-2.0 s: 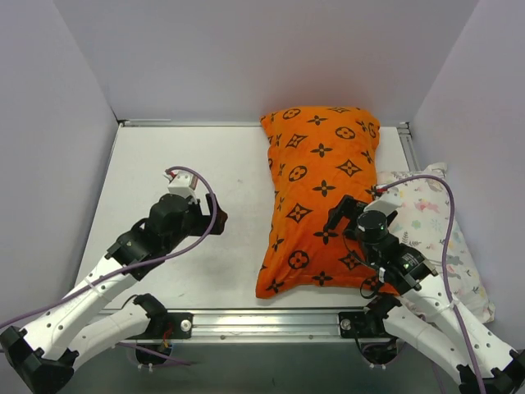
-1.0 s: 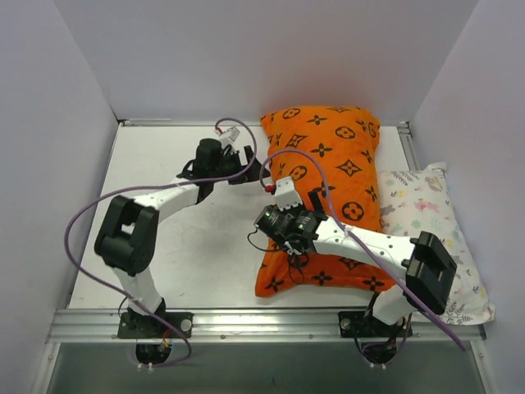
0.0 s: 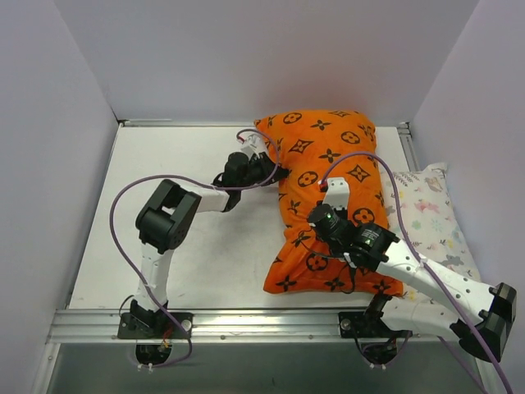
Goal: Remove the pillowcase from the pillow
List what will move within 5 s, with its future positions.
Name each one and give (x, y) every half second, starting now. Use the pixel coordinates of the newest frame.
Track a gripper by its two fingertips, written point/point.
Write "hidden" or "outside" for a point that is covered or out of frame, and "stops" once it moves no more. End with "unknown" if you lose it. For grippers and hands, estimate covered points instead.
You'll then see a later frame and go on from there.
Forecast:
orange patterned pillowcase: (331, 203) (316, 207) (240, 218) (256, 229) (264, 222) (261, 211) (259, 199) (266, 191) stops
robot's left gripper: (285, 171)/(289, 170) (257, 166)/(257, 166) (246, 131)/(246, 131) (261, 165)/(273, 164) (199, 136)/(223, 127) (182, 181)/(194, 173) (201, 218)/(212, 212) (183, 223)/(204, 211) (175, 223)/(194, 208) (198, 218)/(198, 218) (188, 218)/(188, 218)
robot's right gripper: (321, 222)/(322, 222) (319, 223)/(320, 222) (297, 214)/(298, 213) (301, 173)/(326, 180) (290, 200)/(319, 197) (280, 240)/(309, 235) (302, 189)/(330, 188) (264, 194)/(295, 186) (221, 235)/(245, 215) (228, 215)/(242, 205) (254, 194)/(255, 194)

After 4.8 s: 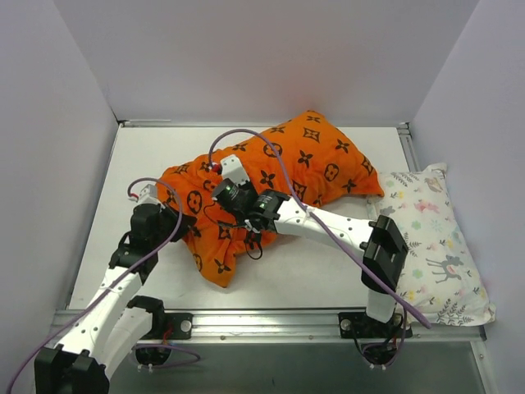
robot's left gripper: (194, 218)/(194, 218) (183, 225)/(183, 225) (186, 209)/(205, 202) (222, 205)/(245, 202) (216, 196)/(216, 196) (181, 218)/(181, 218) (198, 232)/(198, 232) (196, 231)/(196, 231) (194, 231)/(194, 231) (193, 229)/(193, 229) (192, 230)/(197, 226)
robot's right gripper: (247, 197)/(247, 197) (270, 189)/(270, 189) (262, 197)/(262, 197) (259, 196)/(260, 196) (260, 195)/(262, 195) (273, 189)/(274, 189) (271, 200)/(283, 201) (229, 202)/(249, 195) (217, 224)/(240, 213) (224, 205)/(251, 201) (231, 204)/(231, 204)

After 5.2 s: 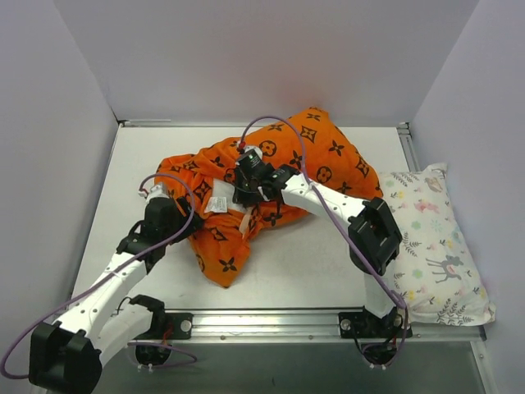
orange patterned pillowcase: (267, 184) (269, 182) (268, 182) (271, 173) (266, 174) (275, 172) stops
plain white pillow: (267, 184) (269, 182) (268, 182) (271, 173) (267, 176) (275, 173) stops
robot's left gripper: (186, 228)/(204, 218) (197, 221)/(220, 204) (212, 223)/(213, 223) (215, 230)/(215, 230) (218, 245)/(218, 245) (219, 244)/(219, 244) (218, 244)/(218, 244) (216, 244)/(216, 244) (216, 242)/(216, 242) (222, 237)/(222, 237) (213, 232)/(213, 232)
robot's right gripper: (234, 201)/(234, 201) (231, 196)/(232, 196) (232, 195)/(233, 195) (248, 169)/(248, 169) (257, 143)/(257, 143) (234, 226)/(247, 219) (224, 223)/(243, 207) (221, 225)/(239, 207) (231, 206)/(231, 206) (239, 180)/(240, 180) (255, 200)/(256, 200)

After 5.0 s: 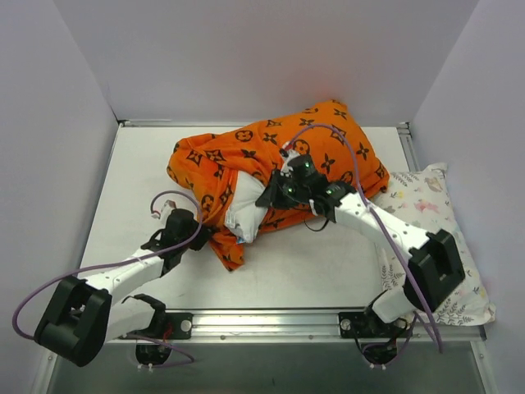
orange patterned pillowcase: (277, 170) (279, 175) (282, 177) (280, 177) (273, 180) (270, 183) (284, 182) (284, 182) (287, 182) (292, 182) (300, 189)
plain white pillow: (278, 173) (280, 178) (282, 178) (280, 178) (270, 181) (268, 184) (284, 183) (284, 183) (286, 183) (291, 184) (299, 188)
robot's left gripper: (212, 230)/(212, 230) (200, 236)/(213, 225) (198, 217)/(222, 208) (198, 205)/(198, 205) (165, 210)/(165, 210) (182, 215)/(182, 215) (206, 217)/(206, 217) (196, 226)/(196, 226) (191, 220)/(191, 220) (187, 214)/(204, 202) (193, 206)/(214, 198)
robot's right gripper: (258, 203)/(258, 203) (258, 214)/(259, 214) (253, 208)/(253, 208) (262, 214)/(263, 214) (293, 209)/(293, 209) (238, 233)/(255, 219) (214, 235)/(233, 210) (224, 219)/(226, 217) (248, 209)/(248, 208) (260, 215)/(260, 215) (264, 219)/(264, 218)

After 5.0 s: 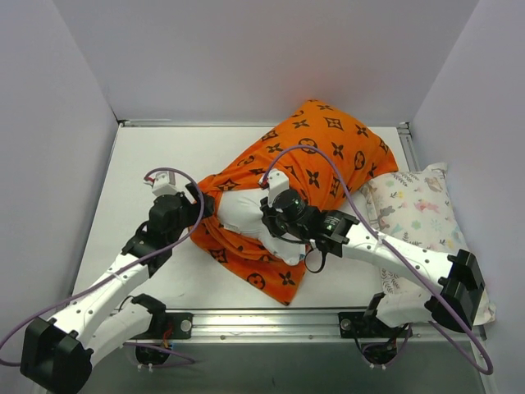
orange patterned pillowcase: (300, 189) (299, 188) (296, 187) (295, 184) (293, 180) (285, 176) (282, 177) (280, 177) (279, 178) (273, 183) (271, 187)
plain white pillow: (299, 188) (298, 188) (295, 188) (292, 187) (284, 184) (269, 178) (266, 179) (265, 180) (260, 178) (241, 187) (240, 189)
robot's left gripper: (192, 205)/(213, 197) (203, 210)/(212, 206) (196, 210)/(196, 210) (213, 183)/(213, 183) (181, 151)/(200, 135) (144, 176)/(163, 158) (184, 217)/(205, 203) (207, 220)/(229, 211) (203, 198)/(203, 198) (154, 200)/(154, 200) (164, 211)/(173, 203)
robot's right gripper: (264, 219)/(264, 219) (264, 217)/(264, 216) (273, 209)/(273, 209) (274, 237)/(274, 237) (242, 220)/(242, 220) (197, 189)/(200, 189) (218, 175)/(239, 171) (254, 198)/(279, 193) (267, 189)/(267, 189) (293, 180)/(293, 180) (291, 195)/(300, 195)

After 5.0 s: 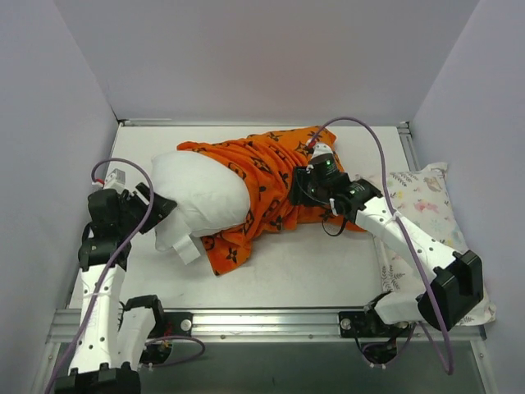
orange patterned pillowcase: (271, 187) (272, 190) (269, 187) (269, 186) (279, 192) (278, 205) (256, 210) (254, 208) stops
plain white pillow: (240, 190) (241, 192) (245, 202) (245, 202) (246, 204) (236, 209) (215, 209) stops
robot's left gripper: (161, 213)/(174, 202) (159, 167)/(182, 154) (202, 203)/(206, 200) (207, 201)/(207, 201) (209, 204)/(209, 204) (204, 209)/(204, 209) (155, 190)/(155, 190) (158, 193)/(158, 193) stops
robot's right gripper: (289, 197)/(301, 197) (264, 160)/(290, 153) (244, 163)/(268, 151) (213, 166)/(237, 148) (249, 154)/(249, 154) (290, 148)/(290, 148) (259, 152)/(274, 152) (259, 212)/(286, 201) (241, 242)/(267, 233) (230, 263)/(260, 255) (235, 249)/(261, 245)

